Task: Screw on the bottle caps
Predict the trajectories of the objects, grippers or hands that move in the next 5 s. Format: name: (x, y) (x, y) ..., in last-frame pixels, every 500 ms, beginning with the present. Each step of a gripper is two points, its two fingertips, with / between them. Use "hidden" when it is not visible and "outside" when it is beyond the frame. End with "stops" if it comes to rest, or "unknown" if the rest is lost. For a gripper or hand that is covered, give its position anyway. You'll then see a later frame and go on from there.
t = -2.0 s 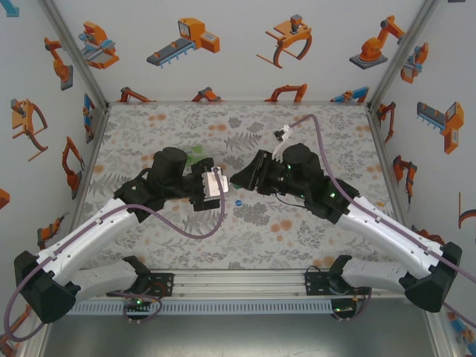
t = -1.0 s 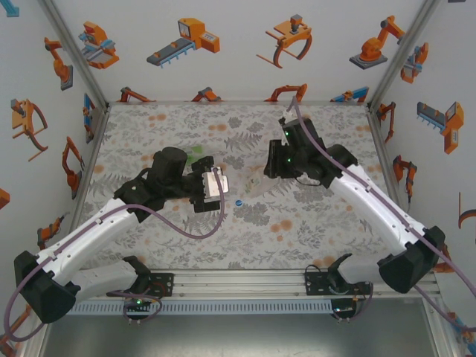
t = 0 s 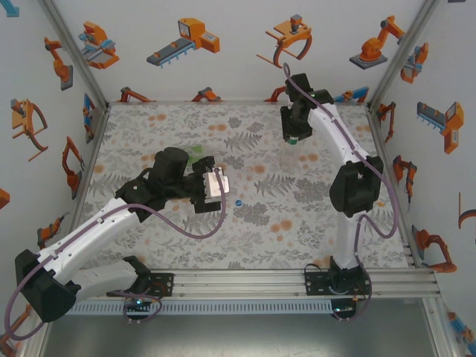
plain clear plastic bottle: hidden hidden hidden hidden hidden hidden hidden hidden (202, 196) (210, 173) (213, 160)
robot's left gripper: (225, 172)/(228, 199) (225, 172)/(229, 199) (226, 172)/(229, 200) (226, 159)/(234, 183) (209, 163)/(224, 178) (195, 184)/(214, 196) (202, 187)/(219, 197) (203, 191)/(219, 202) (206, 192)/(217, 200) (209, 171)/(221, 180) (221, 151)/(229, 165)
robot's right gripper: (286, 128)/(297, 127) (285, 130)/(299, 129) (285, 123)/(301, 122) (294, 117)/(313, 117) (303, 140)/(322, 140) (307, 141)/(326, 141) (307, 143)/(326, 143) (306, 143)/(325, 143) (306, 143)/(324, 144) (308, 140)/(326, 141) (288, 136)/(302, 136)

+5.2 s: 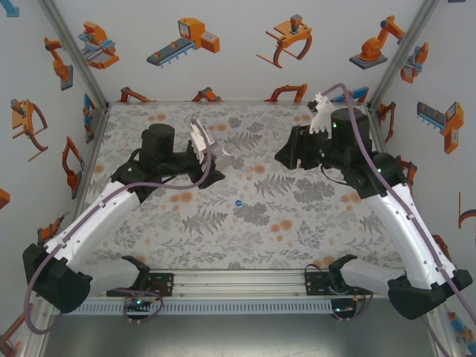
plain clear plastic bottle: (213, 158) (197, 154) (190, 154) (189, 153) (189, 152) (189, 152) (192, 155) (197, 163) (202, 171) (204, 179) (207, 186)
blue bottle cap: (239, 203) (239, 203) (239, 203) (239, 203) hidden hidden hidden hidden hidden hidden (233, 180)
robot's left gripper: (221, 152)/(228, 167) (201, 144)/(210, 161) (188, 142)/(199, 159) (187, 141)/(198, 157) (187, 141)/(198, 157) (187, 141)/(198, 157) (190, 143)/(201, 159) (198, 150)/(207, 166) (209, 166)/(214, 184) (215, 173)/(218, 192) (218, 178)/(220, 197)
robot's right gripper: (278, 141)/(292, 139) (243, 176)/(255, 173) (232, 186)/(244, 184) (229, 193)/(241, 191) (231, 195)/(242, 193) (233, 194)/(241, 193) (234, 191)/(242, 190) (245, 162)/(253, 160) (244, 165)/(250, 158) (232, 178)/(236, 167) (225, 180)/(228, 169)

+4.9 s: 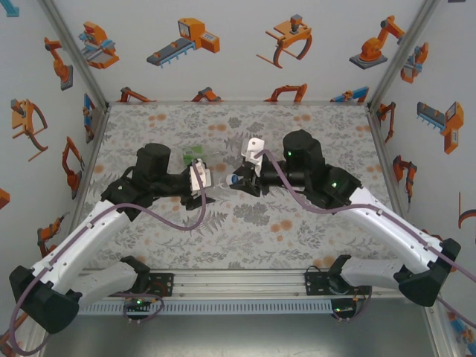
robot's right gripper: (226, 180)/(228, 168) (224, 184)/(225, 173) (223, 185)/(225, 174) (223, 187)/(224, 175) (222, 187)/(223, 175) (221, 189)/(222, 177) (222, 191)/(222, 179) (222, 192)/(222, 180) (220, 184)/(223, 173) (222, 169)/(229, 166) (224, 166)/(231, 168)

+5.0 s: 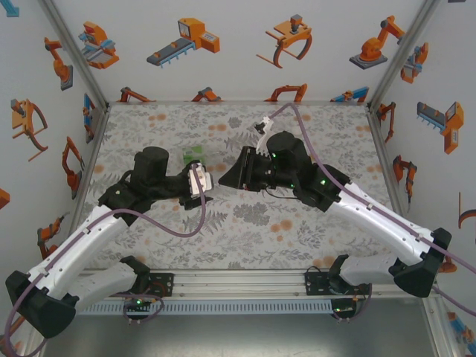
plain clear plastic bottle: (206, 186) (206, 185) (210, 190) (211, 192) (211, 193) (211, 194) (211, 195) (211, 195) (210, 195) (210, 195) (208, 191)
robot's left gripper: (216, 177)/(219, 195) (217, 176)/(220, 195) (220, 180)/(221, 199) (221, 184)/(222, 203) (221, 185)/(221, 204) (221, 185)/(221, 204) (221, 187)/(221, 206) (222, 188)/(221, 207) (222, 188)/(221, 207) (222, 190)/(221, 209) (219, 184)/(220, 203)
robot's right gripper: (224, 166)/(231, 168) (226, 163)/(240, 165) (235, 176)/(242, 160) (229, 199)/(228, 179) (223, 197)/(222, 182) (225, 196)/(224, 184) (228, 201)/(226, 188) (226, 200)/(224, 188) (224, 201)/(221, 188) (223, 202)/(220, 190) (217, 185)/(220, 174)

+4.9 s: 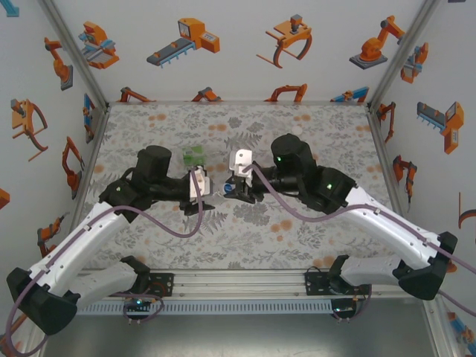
plain clear plastic bottle: (208, 192) (206, 186) (206, 181) (208, 179) (210, 180) (211, 187) (211, 192) (209, 194) (208, 194) (206, 182) (205, 173)
blue bottle cap: (227, 188) hidden hidden hidden (228, 162) (228, 175) (228, 183) (225, 188) (224, 189) (221, 172) (219, 162)
robot's left gripper: (220, 185)/(220, 204) (217, 176)/(219, 195) (215, 172)/(218, 191) (217, 170)/(222, 187) (221, 177)/(223, 195) (223, 180)/(224, 199) (223, 184)/(222, 204) (222, 187)/(220, 207) (221, 187)/(219, 207) (214, 171)/(218, 189) (211, 164)/(217, 182)
robot's right gripper: (219, 190)/(220, 179) (219, 166)/(226, 162) (225, 157)/(232, 158) (229, 151)/(237, 152) (227, 151)/(235, 149) (226, 174)/(231, 163) (227, 186)/(230, 173) (225, 190)/(227, 177) (224, 192)/(226, 180) (221, 164)/(226, 157) (222, 154)/(229, 150)

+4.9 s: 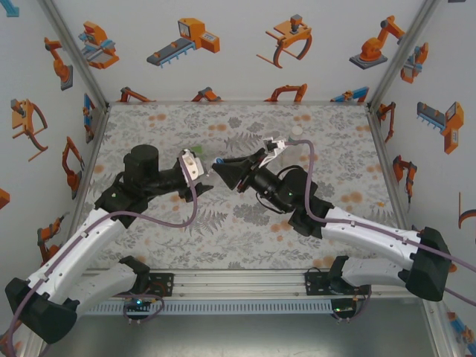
plain clear plastic bottle: (205, 173) (206, 174) (210, 182) (214, 190) (214, 195) (213, 198) (212, 197) (210, 192) (209, 187) (207, 182) (207, 179)
blue bottle cap: (219, 161) (220, 164) (226, 173) (230, 183) (231, 189) (230, 193) (229, 192) (228, 185) (226, 178) (225, 173) hidden
robot's left gripper: (211, 164)/(217, 182) (212, 163)/(218, 181) (219, 172)/(221, 190) (224, 185)/(224, 203) (226, 189)/(224, 208) (226, 192)/(223, 211) (226, 193)/(223, 211) (226, 193)/(223, 212) (220, 181)/(221, 200) (215, 171)/(219, 189) (216, 172)/(220, 189)
robot's right gripper: (222, 154)/(228, 150) (223, 161)/(234, 152) (237, 175)/(248, 156) (230, 199)/(233, 177) (226, 198)/(228, 179) (223, 199)/(224, 184) (222, 197)/(223, 185) (221, 197)/(222, 184) (221, 176)/(227, 168) (224, 158)/(231, 158) (225, 157)/(233, 158)

